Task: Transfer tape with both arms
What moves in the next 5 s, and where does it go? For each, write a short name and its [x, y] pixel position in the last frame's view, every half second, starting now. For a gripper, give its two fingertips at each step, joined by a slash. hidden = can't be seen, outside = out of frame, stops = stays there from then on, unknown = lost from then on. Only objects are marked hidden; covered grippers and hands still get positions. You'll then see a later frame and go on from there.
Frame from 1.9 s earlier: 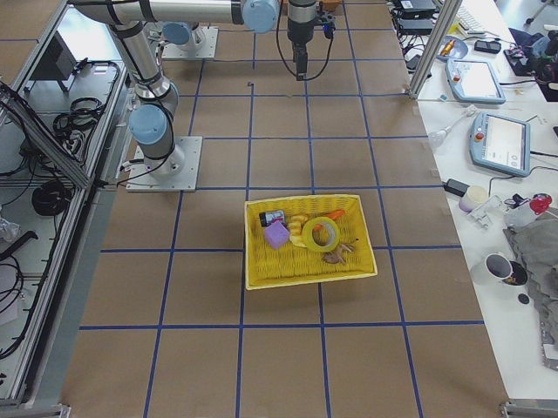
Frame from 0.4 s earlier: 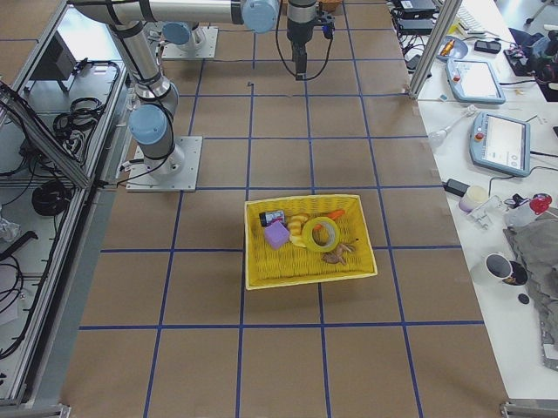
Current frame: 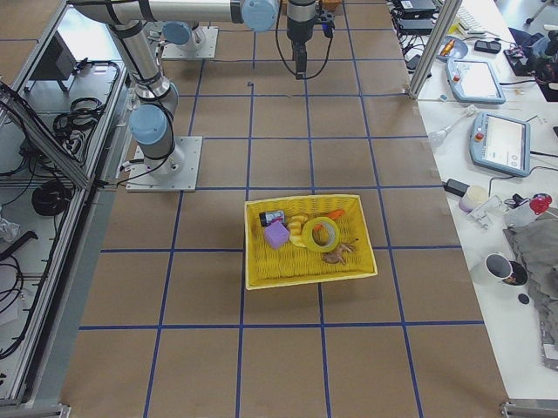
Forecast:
yellow tape roll: [321, 234] [321, 234] [321, 234] [321, 234] [321, 234] [321, 234] [321, 234] [321, 229] [322, 221] [322, 183] [321, 129]
robot's right gripper: [296, 62]/[299, 79] [295, 63]/[298, 80] [297, 66]/[300, 84] [299, 91]/[308, 110] [303, 163]/[315, 187] [311, 198]/[323, 222] [311, 207]/[322, 230] [312, 217]/[317, 227] [315, 214]/[317, 219] [324, 151]/[326, 156] [326, 97]/[326, 101]

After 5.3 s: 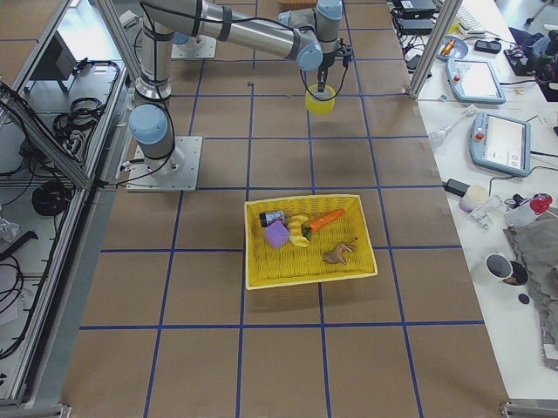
robot's right gripper: [321, 88]/[320, 92] [328, 83]/[327, 86] [328, 80]/[327, 83] [327, 69]/[326, 79] [336, 59]/[336, 74] [317, 63]/[317, 79] [302, 64]/[302, 81] stops

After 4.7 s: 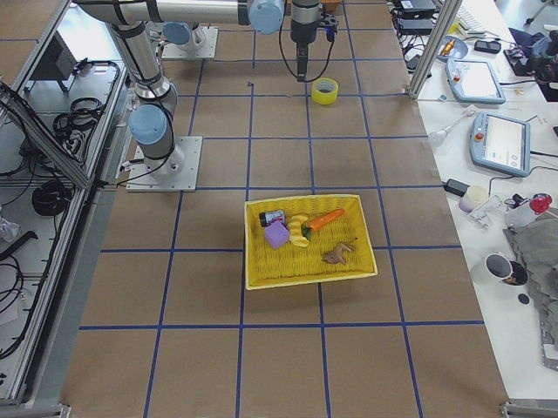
yellow tape roll: [324, 91] [324, 91] [324, 91] [324, 91] [324, 91] [324, 91] [324, 91] [324, 91] [324, 91] [333, 64] [337, 25]
robot's left gripper: outside outside outside outside outside/[315, 8] [322, 39]/[327, 48] [322, 64]/[326, 75] [322, 75]/[324, 86] [322, 82]/[323, 87] [330, 67]/[330, 69] [339, 13]/[339, 15]

